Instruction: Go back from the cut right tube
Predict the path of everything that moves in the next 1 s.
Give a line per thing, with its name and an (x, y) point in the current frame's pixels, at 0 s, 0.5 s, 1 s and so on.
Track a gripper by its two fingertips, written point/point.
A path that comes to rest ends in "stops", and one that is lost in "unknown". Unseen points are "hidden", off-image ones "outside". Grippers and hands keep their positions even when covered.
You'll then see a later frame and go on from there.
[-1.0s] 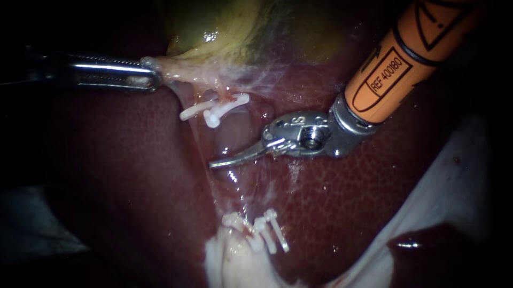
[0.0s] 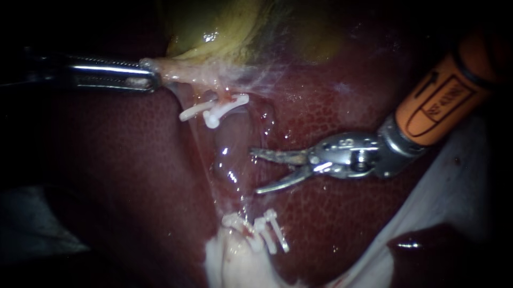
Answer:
yellow-green gallbladder with clipped stumps: (239, 42) (240, 42) (250, 48)
left gripper: (157, 69)/(155, 84) (159, 71)/(158, 86) (192, 90)/(190, 106)
right gripper: (251, 152)/(256, 191) (301, 141)/(306, 185) (309, 136)/(314, 181)

